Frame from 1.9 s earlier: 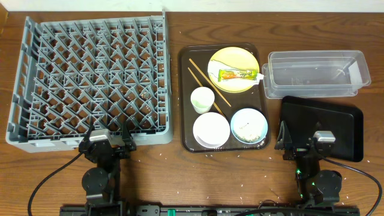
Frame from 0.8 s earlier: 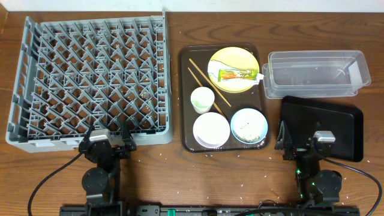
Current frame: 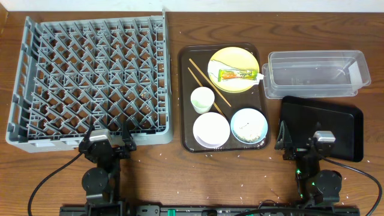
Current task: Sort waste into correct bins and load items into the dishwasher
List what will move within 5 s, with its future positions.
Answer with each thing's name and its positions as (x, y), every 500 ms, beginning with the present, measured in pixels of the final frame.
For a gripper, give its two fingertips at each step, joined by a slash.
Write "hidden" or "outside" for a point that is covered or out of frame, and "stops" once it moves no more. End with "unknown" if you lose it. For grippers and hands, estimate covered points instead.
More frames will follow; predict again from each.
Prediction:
green and orange snack wrapper: (238, 75) (238, 75) (238, 75) (238, 75) (238, 75) (238, 75) (238, 75) (248, 72) (301, 62) (313, 70) (307, 75)
white paper napkin: (235, 73) (235, 73) (235, 73) (235, 73) (235, 73) (235, 73) (235, 74) (246, 74) (298, 67) (315, 78) (312, 86)
robot's right gripper: (284, 122)/(315, 123) (285, 120)/(317, 121) (280, 112)/(313, 109) (262, 54)/(291, 48) (239, 55)/(262, 48) (233, 64)/(253, 49) (225, 83)/(237, 69) (230, 68)/(230, 68) (314, 40)/(314, 40) (321, 65)/(322, 75) (312, 40)/(332, 61)

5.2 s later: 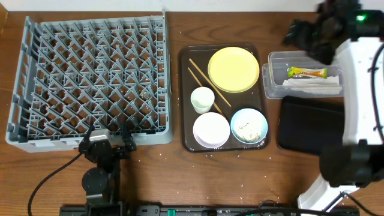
light blue bowl: (249, 126) (249, 126) (249, 126) (252, 128) (255, 128) (260, 120) (278, 110) (300, 112) (316, 115) (329, 112) (313, 104)
leftover rice: (248, 130) (248, 130) (248, 130) (251, 132) (254, 132) (260, 124) (278, 116) (300, 125) (311, 136) (318, 136) (320, 136)
robot's right gripper: (282, 42)/(309, 55) (222, 100)/(247, 102) (226, 117)/(244, 118) (233, 119)/(244, 120) (237, 127)/(237, 127) (237, 130)/(237, 130) (269, 102)/(269, 102) (289, 107)/(289, 107) (322, 111)/(322, 111) (335, 107)/(335, 107) (337, 106)/(337, 106)

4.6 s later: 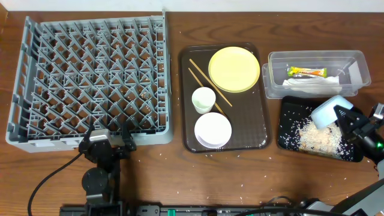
light blue bowl: (331, 112) (309, 102) (286, 92) (264, 82) (255, 107) (251, 118) stops
robot's left gripper: (94, 126)/(124, 121) (94, 126)/(124, 121) (94, 126)/(124, 121) (94, 126)/(124, 121) (94, 126)/(124, 121) (94, 126)/(124, 121) (94, 126)/(124, 121) (90, 124)/(121, 119) (92, 120)/(123, 115) (90, 118)/(121, 113) (97, 100)/(128, 96)
robot's right gripper: (336, 107)/(336, 107) (338, 106)/(338, 106) (319, 88)/(319, 88) (249, 81)/(249, 81) (234, 112)/(234, 112) (235, 118)/(235, 118) (231, 119)/(240, 119) (227, 104)/(240, 103) (226, 100)/(238, 100) (220, 95)/(232, 95) (212, 90)/(224, 90)

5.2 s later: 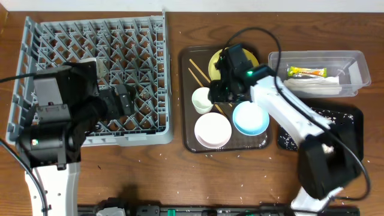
white cup: (203, 100) (202, 94) (198, 62) (172, 76) (169, 74) (168, 74) (146, 78) (149, 119) hidden hidden hidden
pale pink bowl: (213, 130) (213, 132) (213, 132) (213, 132) (213, 132) (213, 132) (213, 132) (213, 132) (213, 132) (213, 132) (221, 130)
robot's left gripper: (103, 93)/(133, 89) (106, 93)/(136, 90) (151, 79)/(166, 78) (168, 77)/(169, 70) (168, 78)/(167, 71) (169, 78)/(168, 72) (143, 82)/(149, 74) (138, 115)/(157, 112) (135, 103)/(164, 99) (193, 117)/(215, 128) (207, 126)/(208, 126)
robot's right gripper: (209, 97)/(220, 97) (210, 103)/(210, 103) (201, 58)/(201, 58) (175, 74)/(175, 74) (172, 72)/(172, 72) (167, 72)/(169, 70) (203, 67)/(218, 67) (216, 78)/(240, 75) (221, 78)/(241, 75) (241, 78)/(266, 75) (281, 55)/(312, 60)

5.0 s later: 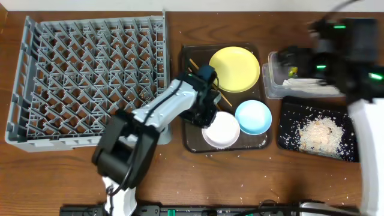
pale pink bowl: (221, 130) (171, 85) hidden hidden (129, 73) (128, 77) (140, 80) (146, 92) (147, 95) stops
robot's left gripper: (207, 126)/(208, 126) (155, 85)/(156, 85) (99, 61)/(101, 61) (118, 68)/(118, 68) (119, 71)/(119, 71) (118, 78)/(119, 78) (130, 85)/(131, 85) (138, 96)/(155, 98) (184, 85)/(208, 86) (223, 109)/(244, 110) (233, 114)/(249, 116)
robot's right gripper: (281, 55)/(312, 60) (339, 63)/(367, 81) (336, 64)/(364, 83) stops

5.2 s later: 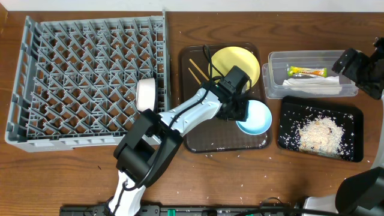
light blue bowl: (253, 117) (252, 116) (228, 90) (141, 29) (141, 39) (141, 49) (142, 56) (145, 60) stops
robot's left gripper: (236, 114)/(248, 116) (238, 116)/(239, 116) (208, 86)/(209, 86) (118, 41)/(119, 41) (118, 46)/(118, 46) (126, 52)/(127, 52) (132, 53)/(141, 55) (142, 51)/(158, 56) (162, 48)/(188, 47) (200, 80)/(218, 74) (205, 62)/(224, 61)

